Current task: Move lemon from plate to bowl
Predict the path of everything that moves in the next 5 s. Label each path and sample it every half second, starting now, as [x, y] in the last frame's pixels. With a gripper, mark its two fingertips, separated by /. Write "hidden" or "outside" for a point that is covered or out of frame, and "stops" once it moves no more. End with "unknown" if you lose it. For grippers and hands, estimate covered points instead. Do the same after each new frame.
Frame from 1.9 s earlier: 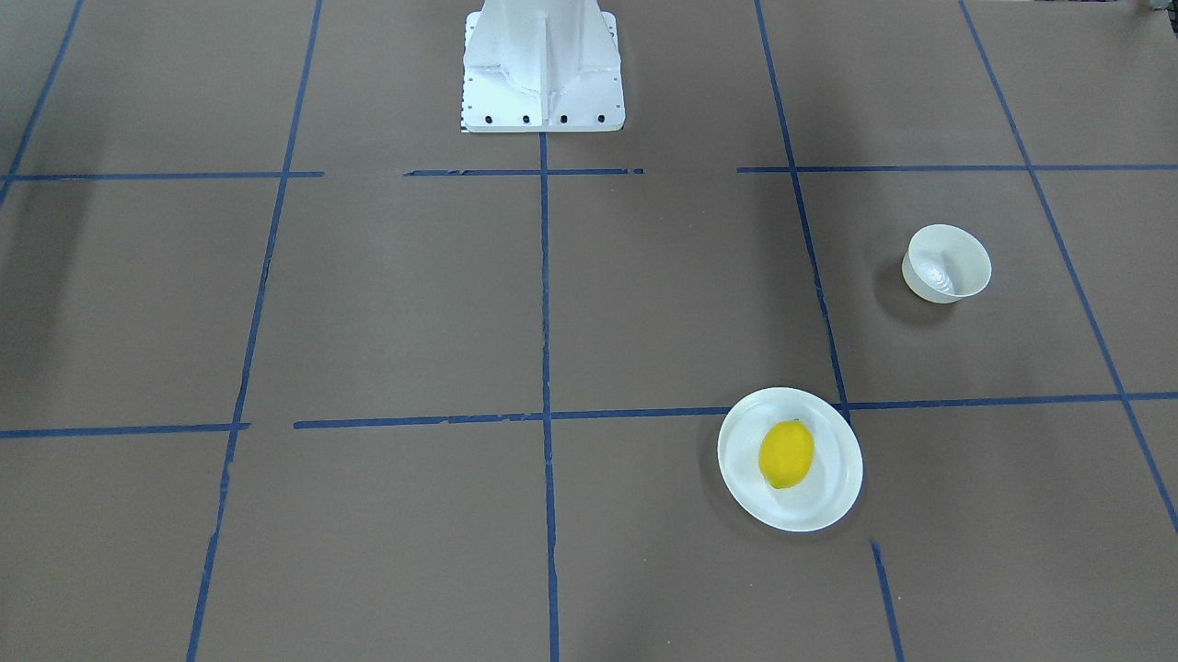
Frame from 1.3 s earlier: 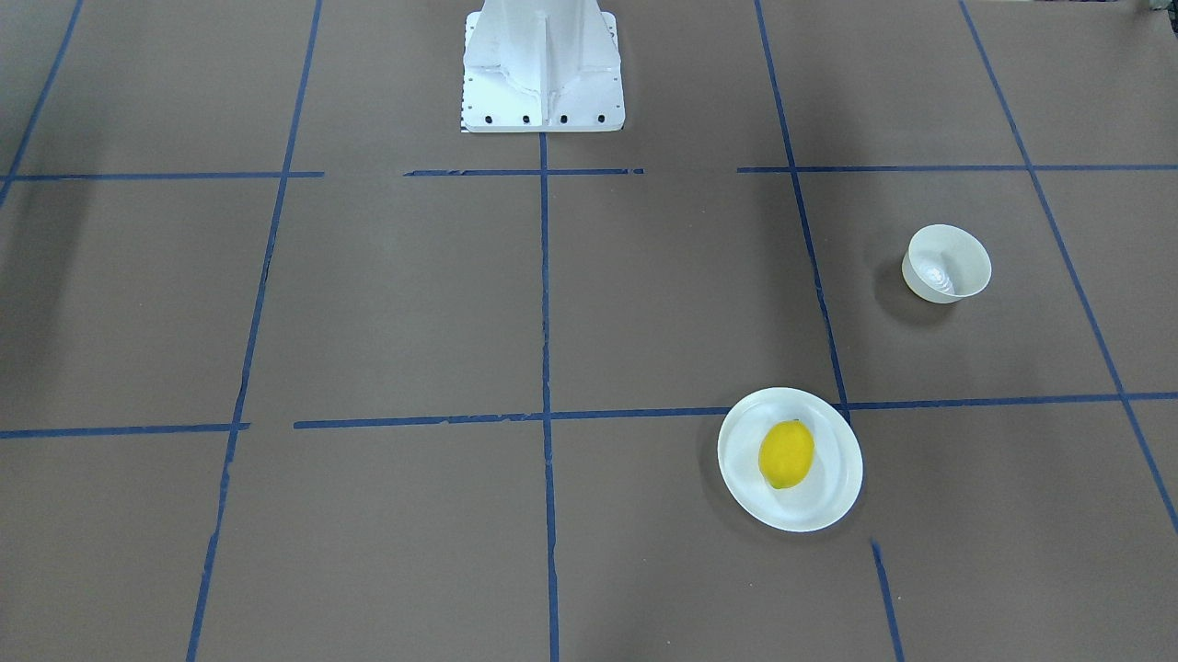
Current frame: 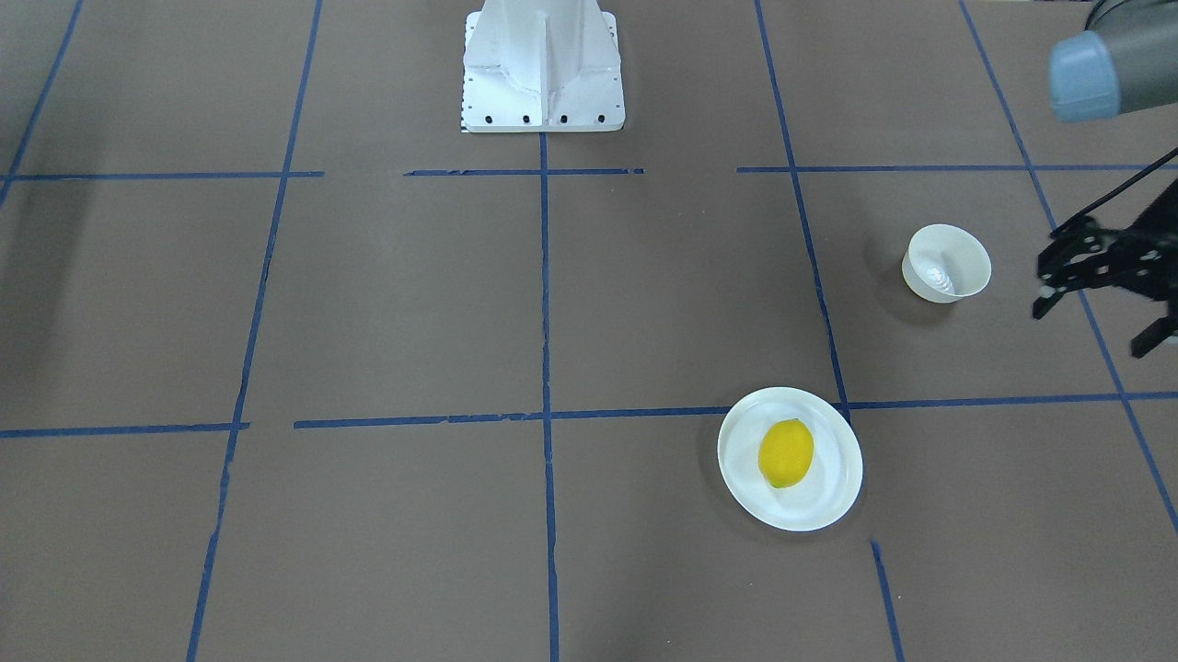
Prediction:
yellow lemon: [786, 454] [786, 454] [786, 454] [786, 454] [786, 454] [786, 454] [786, 454] [841, 436] [898, 394] [948, 352] [959, 308]
robot's left gripper: [1135, 348]/[1044, 313] [959, 421]/[879, 383] [872, 462]/[800, 430] [829, 455]/[764, 425] [820, 457]/[757, 427] [812, 464]/[756, 437] [810, 464]/[766, 443] [866, 457]/[816, 451] [903, 428]/[861, 447] [960, 334]/[923, 352] [1018, 276]/[978, 286]

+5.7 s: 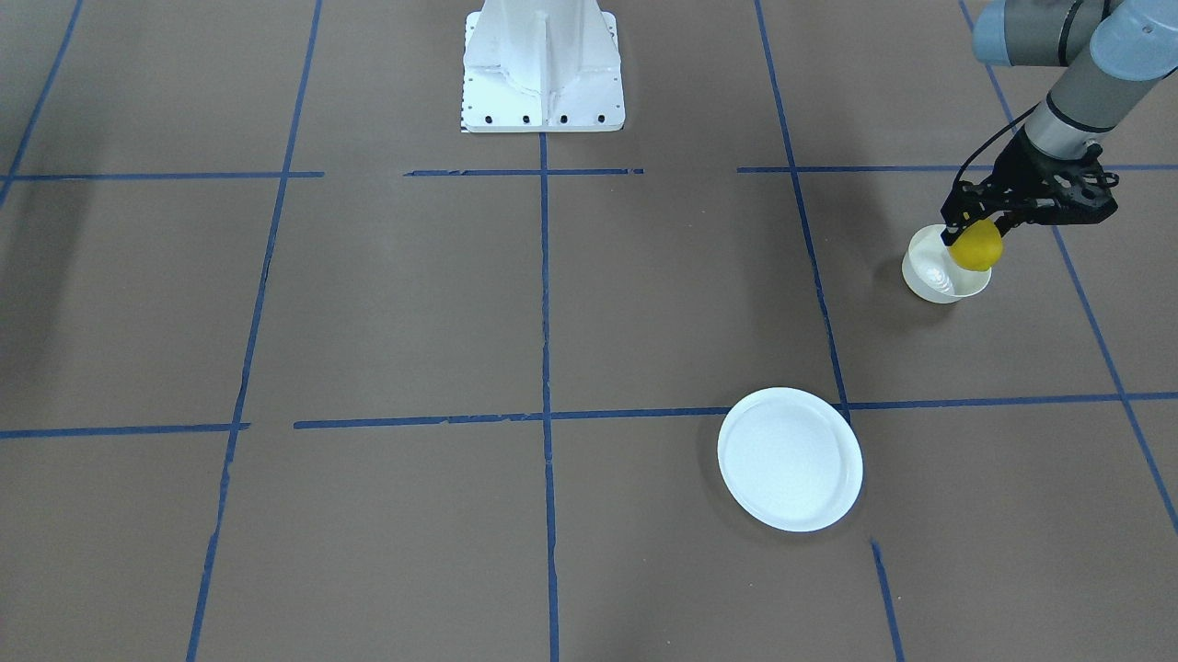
yellow lemon: [976, 245] [966, 245] [955, 251] [945, 259] stops
robot's left gripper: [982, 243]/[943, 244] [972, 242]/[933, 243] [974, 250]/[928, 251] [982, 247]/[926, 248] [1045, 232]/[984, 226] outside/[1111, 197] outside/[1171, 160] stops

